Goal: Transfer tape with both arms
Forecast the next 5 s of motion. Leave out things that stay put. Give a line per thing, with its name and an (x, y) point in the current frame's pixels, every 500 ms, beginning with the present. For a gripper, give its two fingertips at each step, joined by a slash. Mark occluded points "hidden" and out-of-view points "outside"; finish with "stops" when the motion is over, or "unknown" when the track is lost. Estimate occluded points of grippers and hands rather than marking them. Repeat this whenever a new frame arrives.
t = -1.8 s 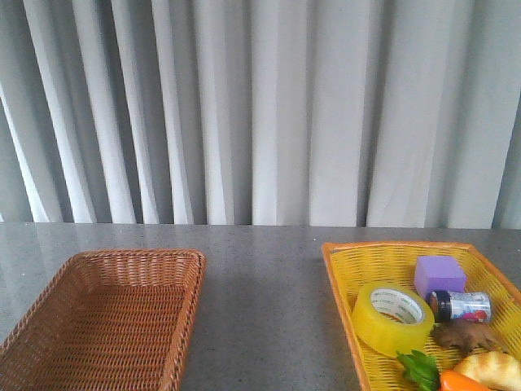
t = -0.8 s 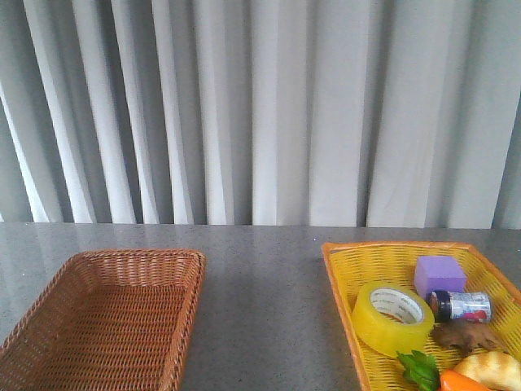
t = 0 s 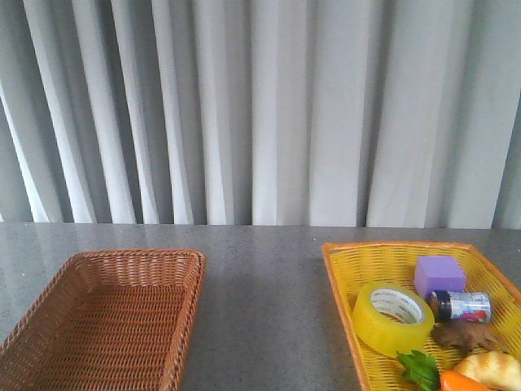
yellow tape roll: (393, 319) (393, 319) (393, 319) (393, 319) (393, 319) (393, 319) (393, 319) (393, 319) (393, 322) (345, 281) (290, 307)
robot's right gripper: outside outside outside outside outside (489, 333)/outside (431, 310)/(463, 314) (408, 314)/(431, 320) (413, 322)/(425, 325) (414, 257)/(426, 259) (288, 297)/(299, 292)

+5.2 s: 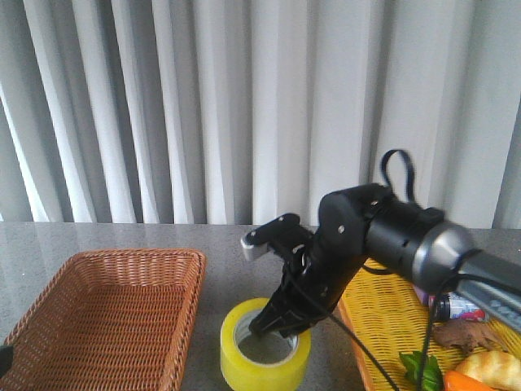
yellow tape roll: (265, 346) (270, 356) (275, 367) (275, 367) (275, 367) (275, 367) (275, 367) (275, 367) (275, 366) (271, 362) (224, 308)
robot's left gripper: outside outside outside outside outside/(0, 343) (116, 304)/(150, 333) (231, 311)/(258, 337) (252, 333)/(276, 358) (256, 347)/(272, 364) (250, 342)/(259, 352) (207, 268)/(216, 278)
robot's right gripper: (283, 327)/(293, 320) (278, 337)/(293, 325) (294, 272)/(316, 259) (462, 329)/(493, 320) outside stops

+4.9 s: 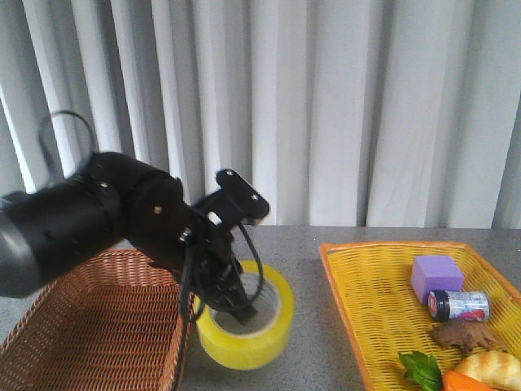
yellow tape roll: (245, 315) (131, 275) (103, 299) (111, 325) (115, 341) stops
robot's left gripper: (223, 280)/(232, 290) (103, 250)/(114, 256) (75, 280)/(87, 284) (90, 322)/(103, 327) (54, 277)/(94, 289) outside/(22, 342) outside outside outside outside outside

